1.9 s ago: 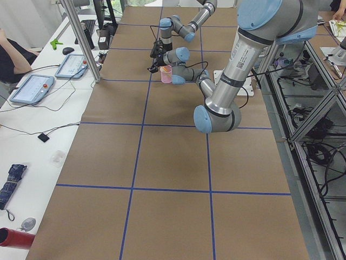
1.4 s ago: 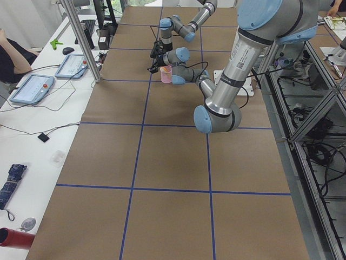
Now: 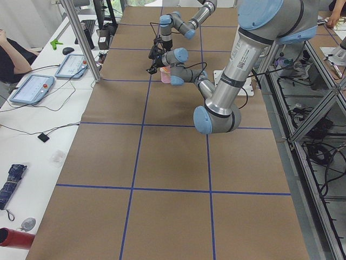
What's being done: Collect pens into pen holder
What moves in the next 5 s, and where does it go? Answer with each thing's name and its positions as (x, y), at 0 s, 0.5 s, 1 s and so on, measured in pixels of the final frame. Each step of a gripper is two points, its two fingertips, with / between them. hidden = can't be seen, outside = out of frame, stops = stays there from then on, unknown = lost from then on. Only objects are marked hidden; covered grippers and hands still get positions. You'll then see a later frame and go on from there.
purple pen: hidden hidden (166, 52) (160, 45) (159, 48) (160, 54) (161, 61) (162, 65) (164, 69) (166, 73) (166, 73)
robot's left gripper: (147, 70)/(152, 59) (142, 77)/(147, 66) (134, 98)/(139, 86) (130, 113)/(135, 100) (131, 117)/(135, 104) (131, 120)/(135, 107) (131, 122)/(135, 109) (131, 124)/(135, 110) (131, 125)/(135, 112) (129, 125)/(133, 112) (120, 131)/(126, 117)
robot's right gripper: (169, 62)/(170, 61) (167, 59)/(167, 58) (162, 51)/(162, 50) (155, 43)/(155, 43) (154, 45)/(154, 44) (156, 52)/(155, 51) (157, 58)/(156, 57) (161, 63)/(160, 62) (162, 64)/(161, 62) (164, 61)/(161, 55) (159, 46)/(156, 40)

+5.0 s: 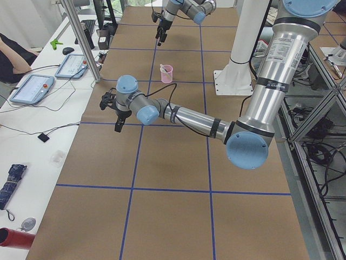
robot's left gripper: (119, 131)/(126, 117) (119, 142)/(128, 128) (120, 151)/(130, 136) (124, 165)/(133, 149) (133, 182)/(141, 164) (136, 185)/(142, 166) (139, 186)/(144, 167) (139, 186)/(144, 167) (140, 190)/(145, 171) (142, 194)/(146, 175) (142, 195)/(146, 175)
robot's right gripper: (159, 45)/(156, 39) (159, 28)/(156, 21) (160, 20)/(158, 12) (159, 16)/(159, 9) (160, 8)/(160, 3) (164, 7)/(165, 2) (169, 5)/(170, 1) stops

